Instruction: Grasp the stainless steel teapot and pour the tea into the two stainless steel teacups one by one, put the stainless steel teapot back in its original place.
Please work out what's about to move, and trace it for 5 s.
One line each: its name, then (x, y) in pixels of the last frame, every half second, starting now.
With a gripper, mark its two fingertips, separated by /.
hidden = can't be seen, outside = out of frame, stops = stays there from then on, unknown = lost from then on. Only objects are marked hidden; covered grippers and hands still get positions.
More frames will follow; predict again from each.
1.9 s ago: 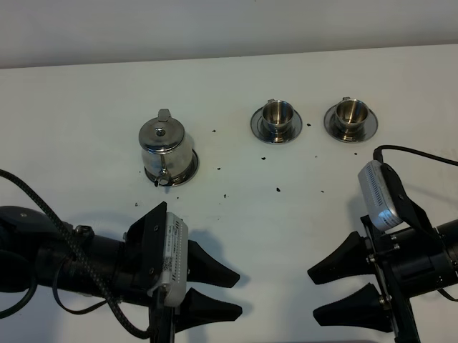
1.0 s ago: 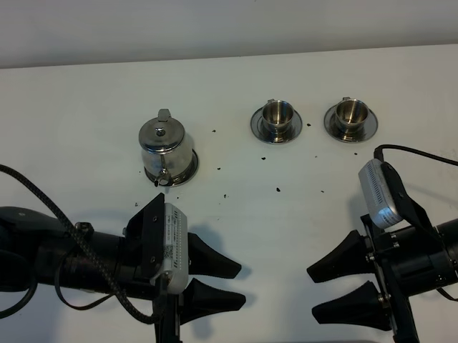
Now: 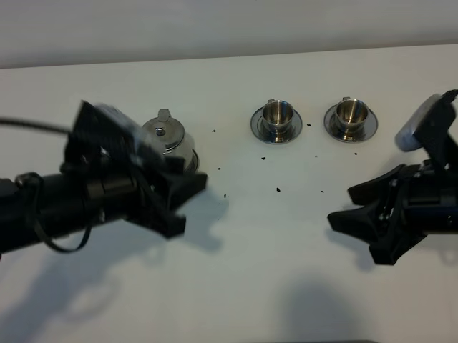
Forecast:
left gripper: (186, 164)/(207, 180) (191, 156)/(206, 167) (189, 150)/(202, 158) (180, 147)/(192, 155) (170, 144)/(183, 153) (172, 125)/(185, 131) (181, 94)/(196, 98) (182, 88)/(198, 95) (182, 86)/(200, 99) (154, 100)/(178, 114) (141, 110)/(164, 123)
right gripper: (348, 191)/(328, 218) (409, 226)/(396, 240) (445, 247)/(437, 254) outside outside outside outside outside outside outside outside

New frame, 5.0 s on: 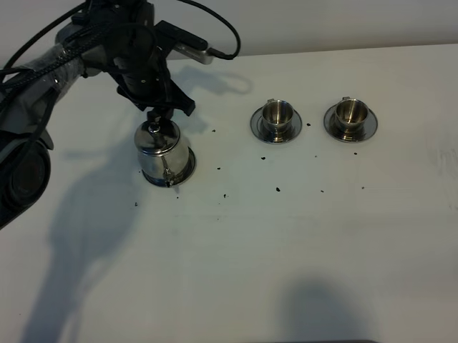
stainless steel teapot: (162, 151) (156, 150) (154, 149) (154, 149) (153, 150) (152, 151) (151, 152) stops
round steel saucer: (169, 165) (163, 164) (160, 164) (160, 164) (159, 164) (158, 164) (156, 165) stops
left gripper: (141, 110)/(164, 123) (115, 117)/(140, 129) (99, 122)/(125, 133) (101, 123)/(127, 133) (99, 128)/(125, 136) (91, 136)/(118, 144) (90, 147)/(117, 154) (79, 122)/(109, 129) (87, 144)/(115, 153) (92, 169)/(116, 181) (89, 167)/(111, 182)

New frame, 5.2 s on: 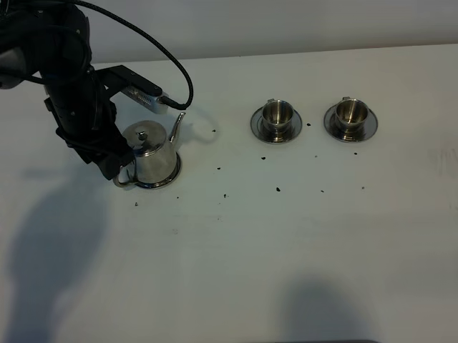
stainless steel teapot: (149, 154) (149, 154) (149, 154) (149, 154) (149, 154) (149, 154) (149, 154) (152, 151) (152, 150) (152, 149) (151, 143)
left gripper: (87, 164)/(110, 179) (103, 164)/(125, 180) (103, 166)/(125, 182) (104, 170)/(126, 186) (106, 171)/(128, 185) (108, 170)/(130, 183) (111, 169)/(131, 181) (119, 171)/(130, 177) (121, 171)/(130, 176) (121, 170)/(129, 175) (120, 163)/(128, 168)

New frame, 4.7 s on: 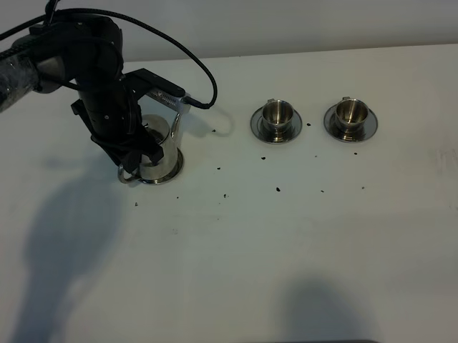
stainless steel teapot: (152, 147) (150, 140) (157, 121) (192, 82) (230, 50) (254, 29) (267, 37) (292, 57) (298, 65) stops
left gripper: (121, 168)/(129, 173) (119, 159)/(127, 164) (121, 140)/(129, 145) (152, 101)/(159, 105) (189, 67)/(195, 71) (214, 46)/(220, 50) (228, 51)/(234, 56) (254, 66)/(260, 71) (262, 68)/(266, 73) (258, 64)/(262, 70) (260, 60)/(263, 66)

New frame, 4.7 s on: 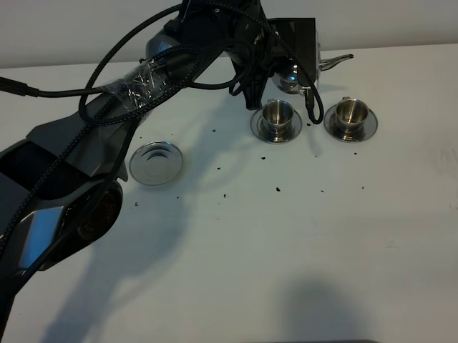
stainless steel teapot: (294, 64) (297, 63) (299, 62) (302, 61) (303, 61) (304, 64) (306, 69) (308, 66) (312, 63) (317, 60) (320, 63)
left gripper: (258, 63)/(261, 69) (262, 59)/(265, 65) (266, 55)/(268, 60) (270, 51)/(272, 57) (273, 48)/(276, 54) (276, 49)/(278, 55) (281, 53)/(283, 59) (284, 48)/(286, 54) (289, 44)/(292, 50) (295, 39)/(297, 45) (299, 41)/(301, 47)

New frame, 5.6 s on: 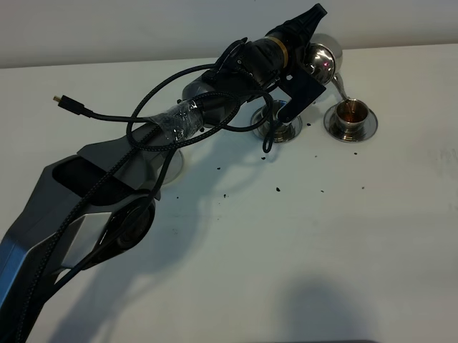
stainless steel teapot: (319, 61) (324, 58) (324, 58) (325, 57) (324, 56) (312, 56) (301, 55) (313, 74) (319, 92) (318, 107) (317, 116)
left gripper: (299, 41)/(301, 46) (305, 36)/(307, 42) (306, 36)/(308, 42) (307, 36)/(309, 41) (304, 37)/(306, 42) (286, 44)/(289, 49) (269, 50)/(272, 56) (275, 88)/(281, 93) (279, 113)/(287, 117) (280, 127)/(287, 131) (280, 135)/(288, 139)

